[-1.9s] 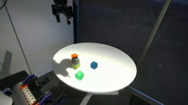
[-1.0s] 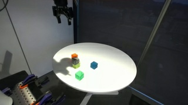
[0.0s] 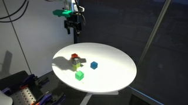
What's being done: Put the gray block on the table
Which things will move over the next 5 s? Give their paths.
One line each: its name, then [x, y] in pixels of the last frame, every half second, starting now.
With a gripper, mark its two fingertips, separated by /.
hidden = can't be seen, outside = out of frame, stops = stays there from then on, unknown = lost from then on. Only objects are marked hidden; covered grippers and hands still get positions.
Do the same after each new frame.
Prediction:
gripper: [77, 37]/[69, 34] [81, 41]/[73, 39] [81, 47]/[73, 45] [81, 51]/[74, 48] [79, 52]/[73, 49] [79, 52]/[73, 49] [77, 55]/[72, 52] [76, 58]/[71, 54] [77, 58]/[72, 55] [78, 61]/[73, 57] [78, 60]/[73, 57]

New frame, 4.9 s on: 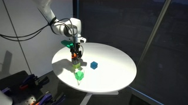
gray block: [76, 61] [76, 61] [76, 61] [76, 61] [75, 61] [73, 59] [70, 57] [68, 58] [66, 59] stops
gripper: [78, 61]/[73, 57] [77, 59]/[72, 56] [77, 61]/[72, 58] [78, 62]/[73, 59] [76, 63]/[73, 61] [74, 60]/[71, 58] [71, 58]/[67, 56] [68, 57]/[64, 56] [67, 60]/[63, 59] stops

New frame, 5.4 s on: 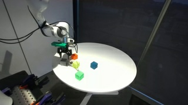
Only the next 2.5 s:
gripper: [69, 59]/[61, 58] [68, 57]/[61, 56] [66, 54]/[59, 52] [64, 49]/[58, 47] [62, 45]/[56, 43] [60, 45]/[55, 42]

